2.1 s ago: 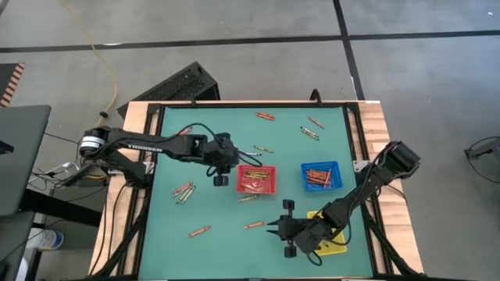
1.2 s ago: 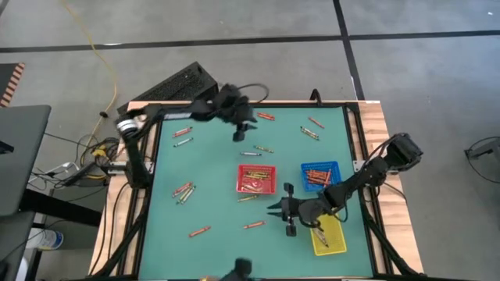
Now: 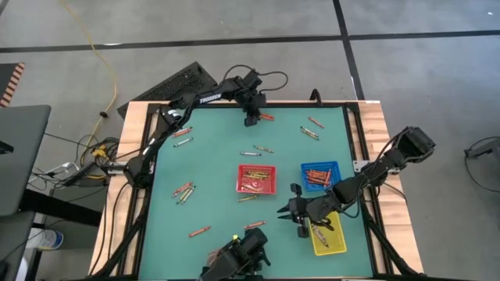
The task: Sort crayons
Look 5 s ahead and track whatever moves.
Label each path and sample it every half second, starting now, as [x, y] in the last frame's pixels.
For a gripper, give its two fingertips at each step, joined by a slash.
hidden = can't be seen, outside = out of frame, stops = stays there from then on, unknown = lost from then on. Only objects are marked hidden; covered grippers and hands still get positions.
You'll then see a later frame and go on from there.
orange crayon: [265, 117] [264, 117] [264, 118] [263, 118] [262, 117] [261, 117] [259, 116] [254, 130] [252, 152] [255, 178] [277, 184]
orange crayon: [266, 115] [266, 115] [266, 115] [266, 115] [267, 113] [267, 112] [267, 111] [265, 117] hidden hidden [261, 127]
robot's left gripper: [260, 115]/[261, 119] [253, 118]/[253, 122] [261, 117]/[260, 121] [263, 116]/[262, 120] [260, 113]/[259, 117] [250, 116]/[249, 120] [247, 118]/[247, 119] [245, 127]/[244, 128] [251, 151]/[251, 152] [245, 184]/[245, 184] [275, 179]/[275, 180]
robot's right gripper: [278, 218]/[278, 213] [278, 219]/[278, 215] [278, 219]/[277, 214] [278, 216]/[277, 212] [278, 217]/[277, 212] [278, 217]/[277, 212] [279, 221]/[279, 216] [283, 215]/[282, 210] [283, 202]/[282, 197] [285, 204]/[285, 199] [293, 216]/[292, 211]

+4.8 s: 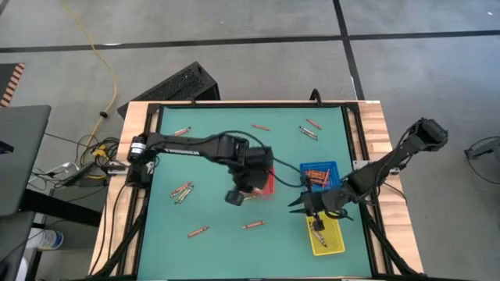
orange crayon: [259, 195] [299, 174] [316, 179] [315, 178] [315, 178] hidden hidden hidden [315, 178] stops
robot's left gripper: [252, 191]/[252, 192] [291, 173]/[291, 174] [310, 178]/[310, 178] [311, 175]/[311, 179] [291, 149]/[291, 156] [256, 122]/[257, 130] [218, 129]/[220, 136] [199, 137]/[202, 143] [208, 134]/[210, 141] stops
robot's right gripper: [290, 212]/[289, 207] [302, 217]/[300, 212] [304, 209]/[303, 203] [304, 209]/[303, 203] [303, 209]/[302, 204] [293, 206]/[293, 201] [279, 180]/[280, 176] [271, 155]/[272, 152] [300, 128]/[302, 126] [310, 121]/[312, 119] [312, 126]/[314, 124]

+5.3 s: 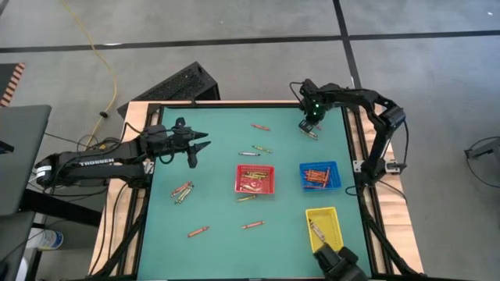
orange crayon: [314, 124] [293, 146] [272, 169] [292, 198] [313, 188] [315, 184] [314, 183] hidden hidden hidden hidden
robot's left gripper: [208, 135]/[211, 141] [209, 133]/[212, 139] [211, 136]/[213, 143] [211, 138]/[213, 144] [211, 138]/[213, 144] [211, 139]/[213, 144] [211, 139]/[213, 145] [210, 168]/[210, 174] [190, 142]/[193, 146] [199, 167]/[202, 171] [192, 185]/[196, 189]
robot's right gripper: [313, 127]/[313, 126] [305, 117]/[305, 117] [268, 165]/[268, 165] [289, 206]/[289, 205] [317, 177]/[317, 177] [316, 172]/[316, 172] [316, 173]/[316, 167] [300, 180]/[301, 174] [290, 183]/[290, 177] [290, 188]/[290, 181] [290, 188]/[289, 181]

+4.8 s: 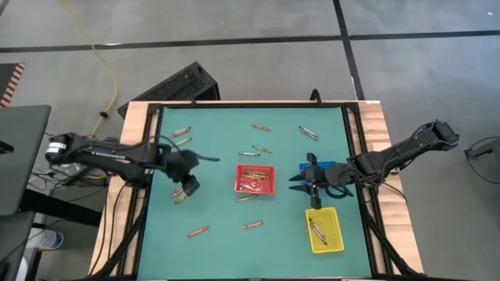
white crayon: [186, 194] [186, 194] [186, 194] [186, 194] hidden hidden hidden hidden [320, 230] [320, 233] [320, 228]
robot's left gripper: [193, 181]/[197, 185] [192, 185]/[195, 190] [193, 185]/[196, 190] [192, 185]/[195, 191] [196, 187]/[196, 188] [210, 186]/[210, 187] [252, 193]/[251, 194] [295, 218]/[295, 219] [328, 229]/[328, 230] [327, 228]/[325, 231] [318, 215]/[312, 223]
robot's right gripper: [290, 188]/[289, 181] [290, 188]/[289, 181] [290, 188]/[289, 181] [290, 188]/[290, 181] [290, 188]/[290, 181] [290, 188]/[290, 181] [291, 192]/[291, 185] [304, 190]/[303, 183] [316, 183]/[314, 176] stops

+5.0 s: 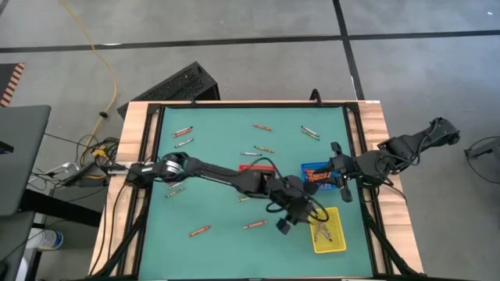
orange crayon: [183, 133] [183, 133] hidden [183, 133] [183, 133] [183, 133] [183, 134] [183, 135] hidden hidden [315, 172]
robot's left gripper: [318, 215]/[312, 223] [259, 168]/[257, 176] [211, 138]/[213, 146] [190, 139]/[194, 145] [184, 119]/[190, 123] [186, 129]/[191, 133] [189, 132]/[192, 135] [190, 132]/[190, 132] [223, 124]/[224, 124] [279, 152]/[279, 153] [322, 171]/[322, 172]
robot's right gripper: [315, 181]/[314, 174] [312, 181]/[311, 174] [303, 189]/[302, 182] [292, 212]/[290, 205] [291, 209]/[290, 202] [291, 210]/[290, 203] [292, 210]/[290, 203] [292, 210]/[290, 203] [292, 210]/[290, 203] [293, 213]/[292, 206] [304, 228]/[301, 221]

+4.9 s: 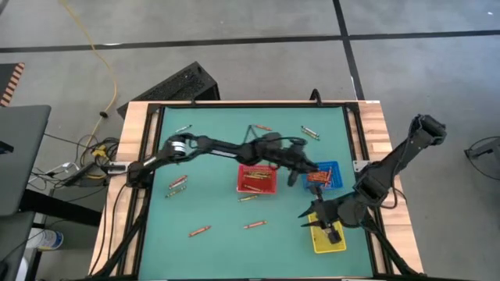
robot's left gripper: [318, 169]/[318, 170] [324, 170]/[324, 172] [313, 158]/[314, 164] [257, 134]/[258, 141] [220, 130]/[223, 137] [204, 148]/[206, 155] [197, 147]/[198, 154] [194, 143]/[195, 149] [196, 151]/[199, 157] stops
robot's right gripper: [302, 226]/[300, 218] [306, 227]/[303, 220] [304, 224]/[302, 217] [292, 204]/[291, 197] [265, 203]/[264, 197] [254, 204]/[252, 198] [266, 180]/[265, 173] [277, 133]/[278, 129] [298, 125]/[301, 121] [302, 127]/[305, 123] [306, 129]/[306, 128]

